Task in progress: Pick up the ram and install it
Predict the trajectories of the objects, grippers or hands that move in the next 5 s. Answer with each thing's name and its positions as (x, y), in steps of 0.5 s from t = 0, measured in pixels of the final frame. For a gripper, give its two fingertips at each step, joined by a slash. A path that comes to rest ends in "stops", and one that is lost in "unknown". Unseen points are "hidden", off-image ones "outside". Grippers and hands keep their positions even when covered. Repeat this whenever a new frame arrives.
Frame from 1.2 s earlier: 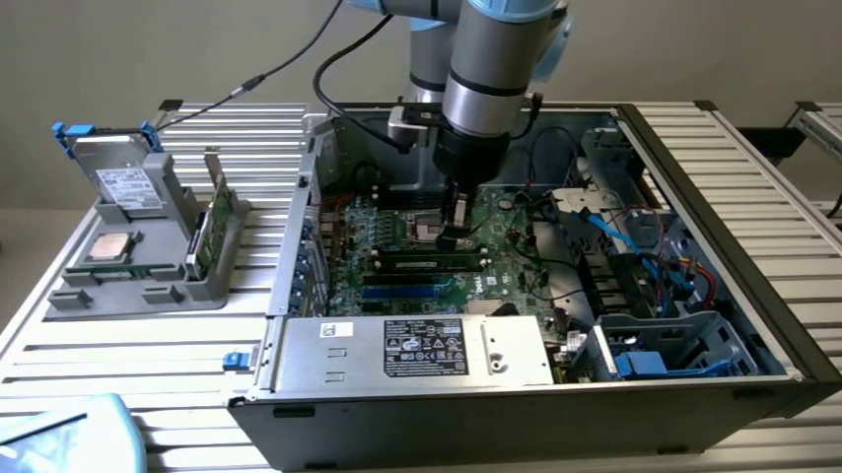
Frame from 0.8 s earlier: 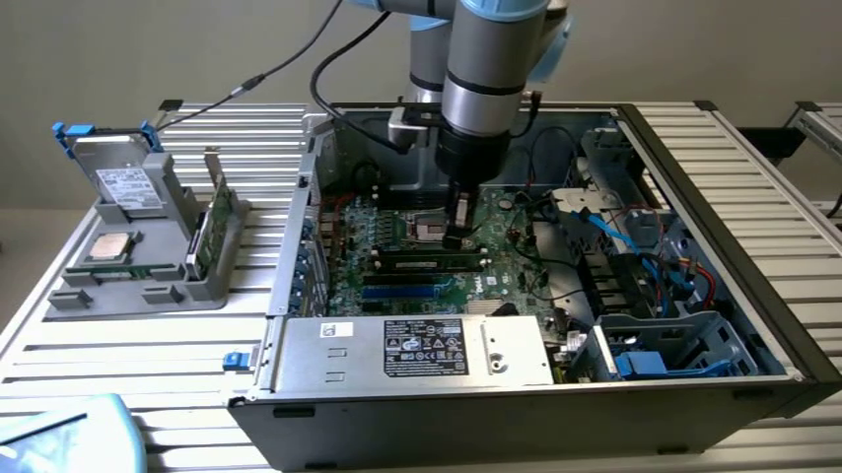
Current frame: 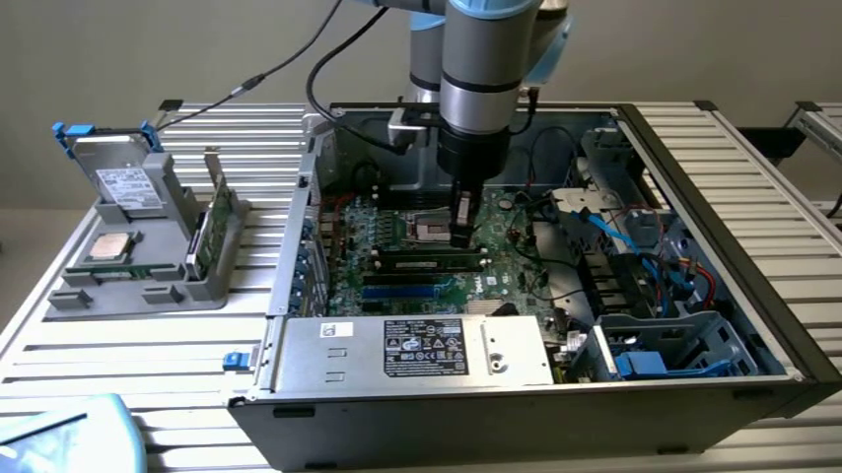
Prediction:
gripper: (459, 243)/(459, 243) (452, 243)/(452, 243) (452, 241)/(452, 241) (453, 235)/(453, 235) (453, 230)/(453, 230) (453, 225)/(453, 225) stops

